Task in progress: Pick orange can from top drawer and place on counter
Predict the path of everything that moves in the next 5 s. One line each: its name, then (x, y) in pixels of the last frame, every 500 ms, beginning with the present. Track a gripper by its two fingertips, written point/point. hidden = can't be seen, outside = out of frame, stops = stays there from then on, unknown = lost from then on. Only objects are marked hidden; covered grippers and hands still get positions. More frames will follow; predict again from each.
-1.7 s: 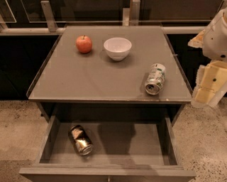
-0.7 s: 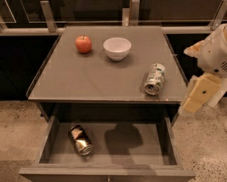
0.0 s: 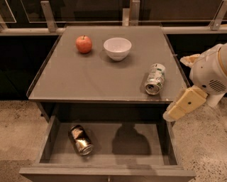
robot gripper: (166, 118)/(181, 60) (162, 125)/(181, 66) (149, 137)/(171, 81) (131, 149)/(158, 95) (124, 154)/(152, 101) (116, 162)/(145, 110) (102, 165)/(134, 118) (91, 164)/(127, 121) (88, 162)/(125, 120) (85, 160)/(123, 120) (81, 157)/(119, 119)

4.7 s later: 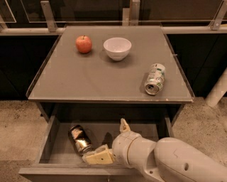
robot gripper: (84, 159)/(122, 119) (80, 156)/(117, 119) (75, 154)/(111, 118) (69, 152)/(106, 118) (63, 151)/(99, 117) (57, 151)/(93, 117) (54, 153)/(90, 117) (53, 153)/(88, 118) (53, 154)/(88, 120) (54, 156)/(88, 123) (56, 154)/(85, 125)

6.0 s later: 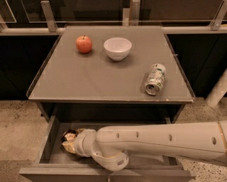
orange can: (75, 142) (77, 142) (79, 144) (84, 145) (89, 139) (88, 131) (88, 119) (88, 105) (88, 100) (91, 96) (95, 90)
robot gripper: (63, 144)/(78, 130) (65, 144)/(80, 130) (67, 145)/(83, 132) (71, 148)/(88, 133) (76, 142)/(92, 127) (75, 134)/(91, 117) (74, 124)/(90, 104) (73, 110)/(90, 89) (72, 106)/(89, 84) (75, 102)/(90, 81) (81, 95)/(95, 76)

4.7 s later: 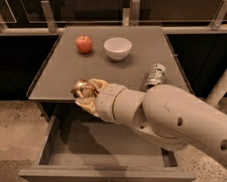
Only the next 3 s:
orange can: (92, 95) (97, 87) (102, 80) (107, 74) (109, 74) (109, 76) (108, 80)
robot gripper: (76, 101)/(91, 81) (83, 92)/(97, 73) (90, 83)/(103, 66) (96, 76)/(108, 61) (98, 76)/(110, 61) (97, 77)/(109, 62) (94, 81)/(107, 64)

